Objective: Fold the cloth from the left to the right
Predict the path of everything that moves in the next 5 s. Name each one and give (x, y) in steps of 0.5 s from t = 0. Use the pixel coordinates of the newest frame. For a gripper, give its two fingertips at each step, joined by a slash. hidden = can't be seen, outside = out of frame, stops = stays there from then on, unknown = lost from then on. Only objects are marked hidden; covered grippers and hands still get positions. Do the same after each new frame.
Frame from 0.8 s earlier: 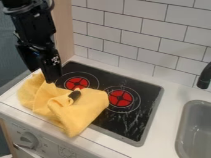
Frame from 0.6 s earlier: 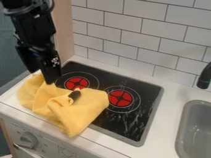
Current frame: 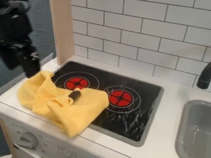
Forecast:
yellow cloth: (63, 103) (63, 103) (63, 103) (63, 103) (62, 101) (61, 96) (67, 93) (85, 96) (91, 106) (87, 111) (80, 109)
black robot gripper: (32, 76)/(12, 69) (31, 81)/(12, 75) (32, 86)/(18, 81) (32, 91)/(23, 88) (33, 90)/(27, 87) (33, 78)/(28, 75) (49, 71)/(45, 68) (87, 77)/(83, 74) (102, 106)/(97, 102) (96, 120)/(91, 114) (95, 120)/(82, 109)

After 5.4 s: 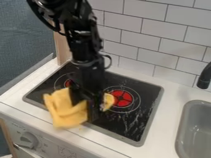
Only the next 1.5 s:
yellow cloth: (75, 107) (73, 104) (73, 100) (75, 98)
black robot gripper: (94, 121)/(76, 105) (92, 111)/(74, 95) (92, 88)/(73, 76) (88, 76)/(68, 61)

